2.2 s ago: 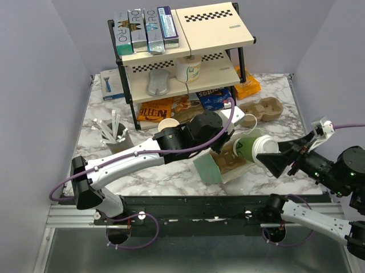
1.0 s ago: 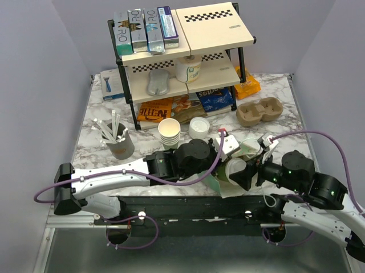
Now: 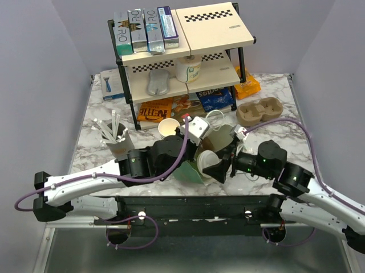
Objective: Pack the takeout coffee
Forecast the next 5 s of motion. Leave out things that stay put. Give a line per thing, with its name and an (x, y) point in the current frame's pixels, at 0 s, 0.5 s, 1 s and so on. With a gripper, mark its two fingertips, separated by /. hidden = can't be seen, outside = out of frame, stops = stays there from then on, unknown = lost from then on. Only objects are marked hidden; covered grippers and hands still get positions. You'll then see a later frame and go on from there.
green coffee cup with white lid: (206, 163) (202, 166) (210, 170) (212, 165) (210, 159) (201, 158) hidden hidden hidden hidden hidden
green paper bag: (203, 155) (197, 161) (199, 167) (198, 164) (197, 162) (195, 163) (194, 163) (192, 163) (190, 161) stops
stack of paper cups: (169, 134) (168, 133) (167, 132) (165, 132) (163, 131) (163, 131) (161, 131) (159, 130) (156, 129) stops
robot's left gripper: (201, 136)/(201, 136) (192, 147)/(192, 147) (206, 162)/(206, 162) (204, 162)/(204, 162) (201, 156)/(201, 156) (201, 154)/(201, 154) (200, 154)/(200, 154) (197, 154)/(197, 154) (193, 154)/(193, 154) (188, 153)/(188, 153) (185, 154)/(185, 154)
robot's right gripper: (204, 169)/(212, 155) (197, 174)/(206, 159) (210, 181)/(218, 166) (212, 167)/(224, 155) (207, 164)/(219, 151) (197, 160)/(210, 149) (191, 154)/(205, 145) (187, 156)/(201, 147) (181, 154)/(195, 145) (179, 153)/(195, 146) (180, 155)/(196, 148)

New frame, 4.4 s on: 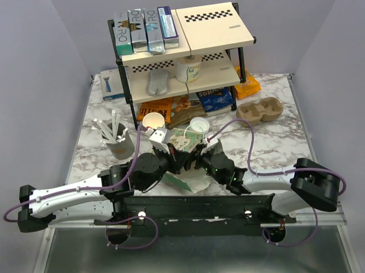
brown cardboard cup carrier: hidden hidden (183, 163) (184, 162) (184, 161) (185, 160) hidden hidden hidden hidden (191, 159)
robot's left gripper: (189, 153)/(189, 153) (185, 155)/(185, 155) (186, 148)/(186, 148) (183, 150)/(183, 150) (180, 148)/(180, 148) (176, 145)/(176, 145) (177, 143)/(177, 143) stops
robot's right gripper: (179, 153)/(194, 145) (180, 156)/(195, 150) (184, 160)/(201, 153) (186, 165)/(202, 157) (184, 164)/(199, 156) (185, 160)/(202, 152) (187, 153)/(205, 146) (190, 146)/(208, 139) (196, 134)/(214, 124) (201, 123)/(220, 114) (201, 132)/(220, 124)

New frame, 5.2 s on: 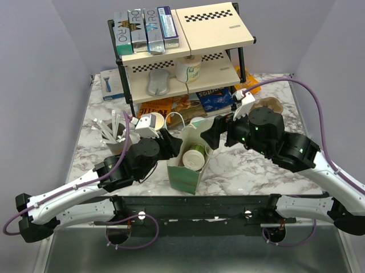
robot's left gripper: (170, 141)/(182, 140) (164, 138)/(182, 137) (129, 127)/(149, 121) (111, 122)/(131, 111) (98, 120)/(110, 109) (100, 122)/(105, 117) (102, 121)/(104, 119) (98, 122)/(101, 119) (98, 118)/(101, 115) (101, 114)/(101, 114) (98, 113)/(98, 113)
robot's right gripper: (202, 134)/(220, 125) (206, 133)/(225, 126) (219, 120)/(241, 116) (214, 129)/(235, 124) (215, 132)/(235, 127) stops

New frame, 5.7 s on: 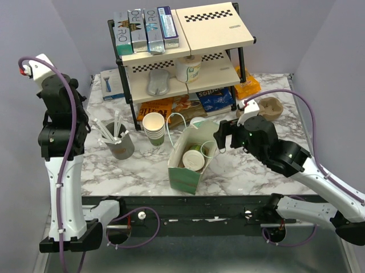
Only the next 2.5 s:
white wrapped straw: hidden hidden (185, 112) (186, 144) (181, 158) (181, 158)
robot's left gripper: (63, 89)/(63, 89) (122, 73)/(122, 73) (180, 87)/(180, 87) (187, 128)/(187, 128) (183, 124)/(196, 142) (167, 100)/(188, 110)
robot's right gripper: (215, 134)/(235, 128) (222, 132)/(243, 128) (235, 127)/(258, 127) (236, 129)/(258, 128) stops

